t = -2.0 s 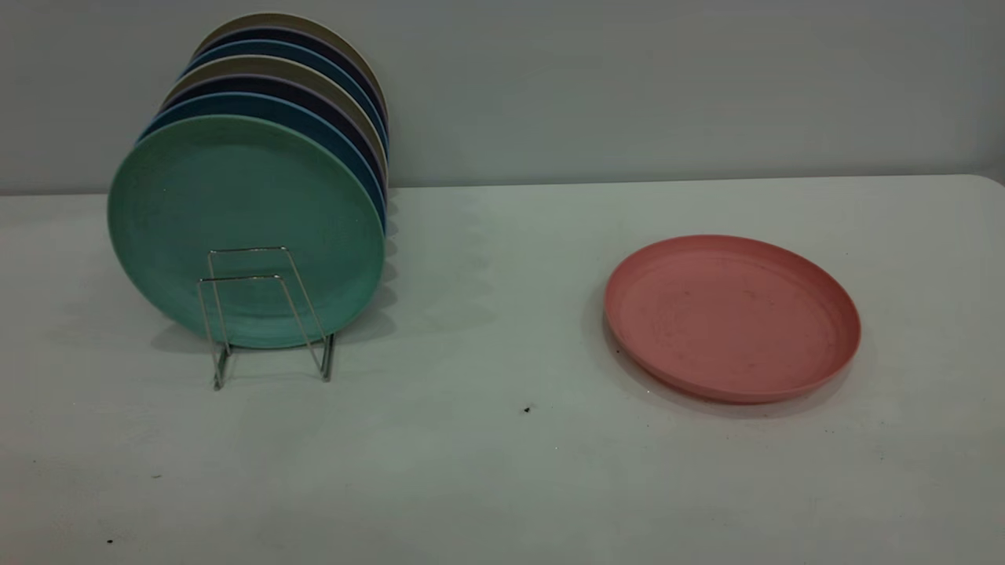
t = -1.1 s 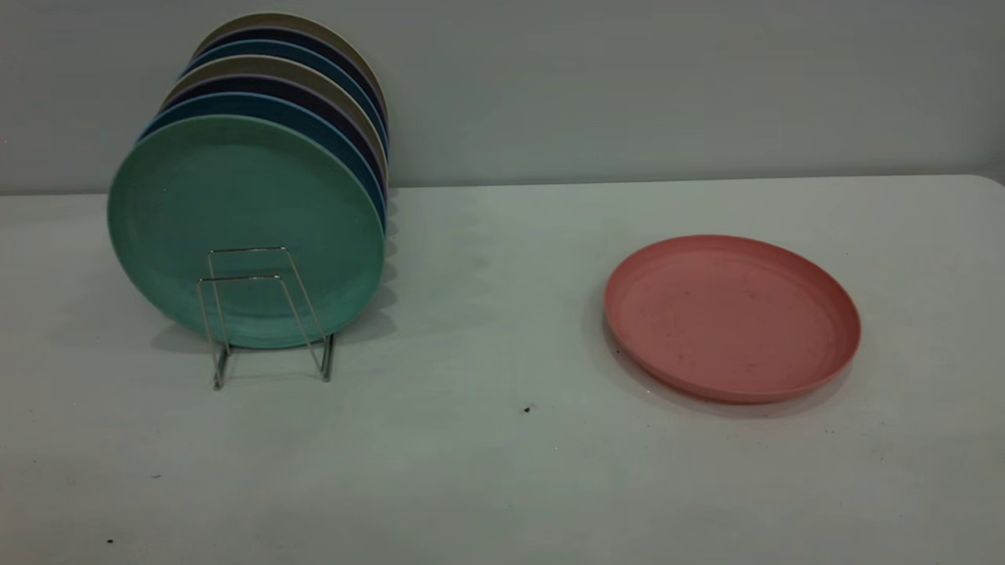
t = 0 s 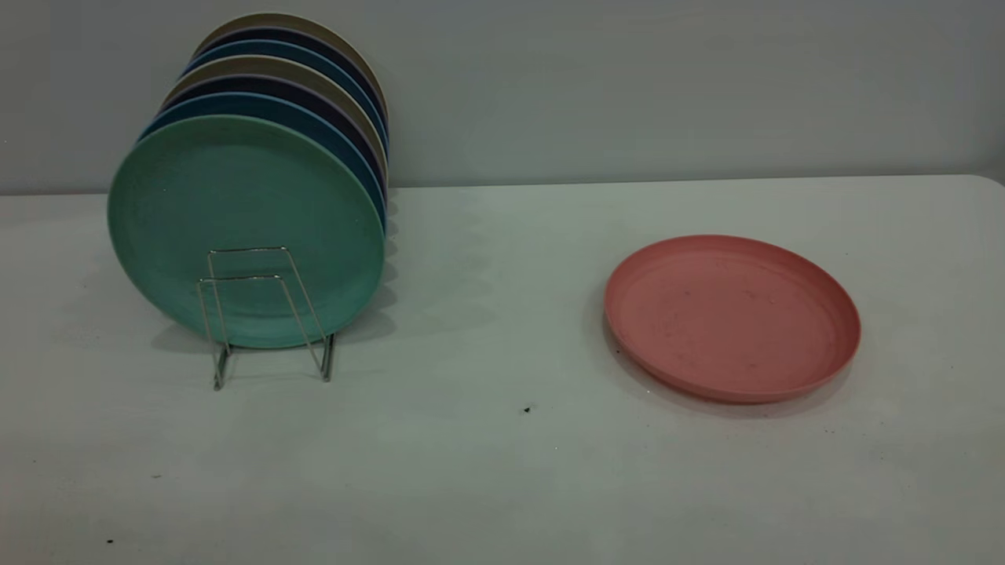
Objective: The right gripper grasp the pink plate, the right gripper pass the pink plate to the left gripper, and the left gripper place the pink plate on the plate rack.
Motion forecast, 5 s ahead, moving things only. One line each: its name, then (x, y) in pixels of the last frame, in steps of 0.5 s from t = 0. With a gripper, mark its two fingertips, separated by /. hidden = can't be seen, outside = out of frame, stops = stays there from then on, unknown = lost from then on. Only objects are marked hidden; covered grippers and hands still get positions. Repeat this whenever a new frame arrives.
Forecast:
pink plate: (732, 317) (732, 317) (732, 317) (732, 317) (732, 317) (732, 317) (732, 317) (722, 316) (702, 316) (686, 289) (668, 241)
robot's left gripper: outside outside outside outside outside outside outside outside outside outside outside/(35, 93)
robot's right gripper: outside outside outside (914, 188)/(958, 194) (918, 208)/(952, 223) (878, 278)/(910, 293) (846, 308)/(875, 326) (809, 332)/(838, 348) (810, 340)/(812, 341) (796, 272)/(796, 273) (781, 248)/(782, 249)

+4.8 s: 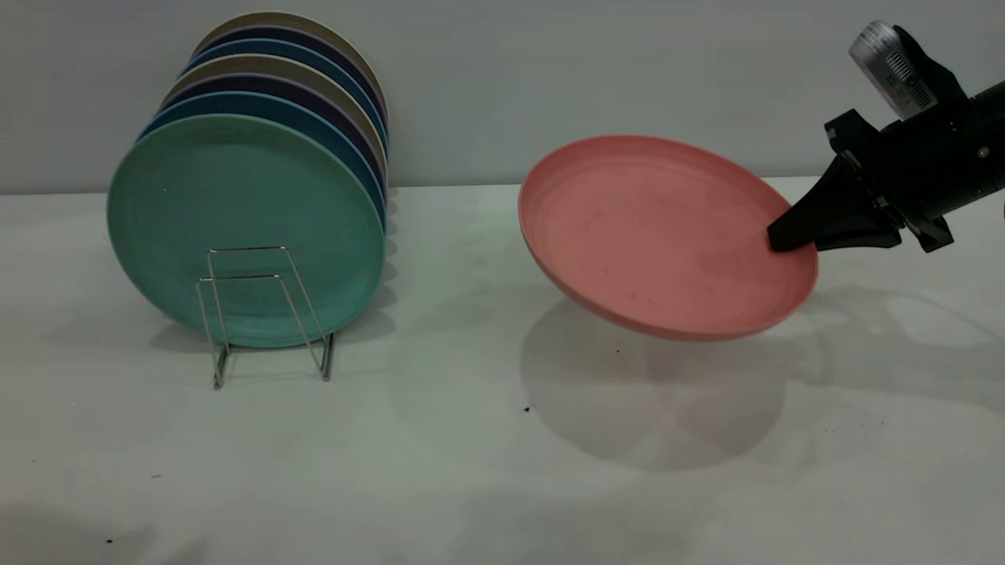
pink plate: (667, 237) (668, 250) (616, 264) (561, 278) (444, 277) (385, 268) (369, 294) (313, 348) (259, 268) (205, 188) (165, 127)
robot's left gripper: outside (138, 177)/(176, 146) (265, 237)/(289, 202) (300, 239)/(318, 203) (300, 237)/(318, 202) (303, 242)/(310, 229) (300, 264)/(306, 255) (243, 255)/(249, 255) (127, 121)/(125, 131) (149, 60)/(145, 74) (170, 28)/(168, 42)
robot's right gripper: (779, 242)/(780, 243) (780, 248)/(781, 248) (739, 245)/(740, 245) (675, 259)/(676, 260) (575, 254)/(576, 255) (526, 233)/(527, 234) (516, 204)/(539, 227) (677, 138)/(697, 187) (740, 150)/(757, 190) (742, 158)/(759, 197) (747, 175)/(764, 213)

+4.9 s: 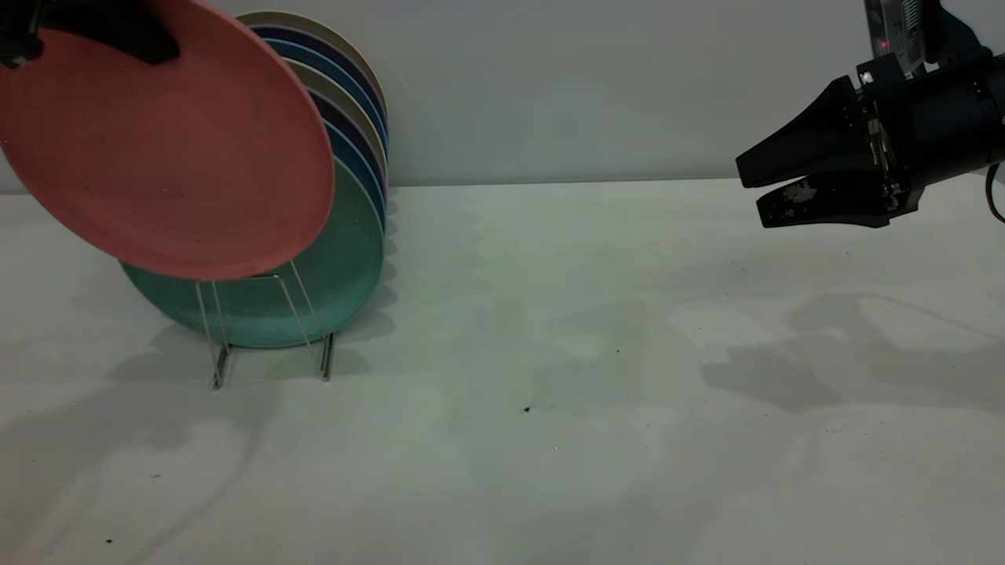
pink plate: (163, 127) (171, 129) (177, 140) (191, 189) (203, 223) (214, 238) (226, 248) (237, 258) stops
robot's left gripper: (171, 33)/(168, 47) (174, 32)/(174, 46) (182, 47)/(182, 60) (199, 104)/(197, 117) (211, 142)/(210, 154) (214, 134)/(209, 183) (177, 4)/(211, 32) outside/(5, 102) outside outside outside
robot's right gripper: (746, 175)/(764, 213) (747, 175)/(764, 213) (747, 176)/(764, 214) (747, 176)/(764, 214) (747, 176)/(764, 214) (747, 176)/(764, 214) (746, 175)/(764, 215) (859, 308)/(909, 315) outside outside outside

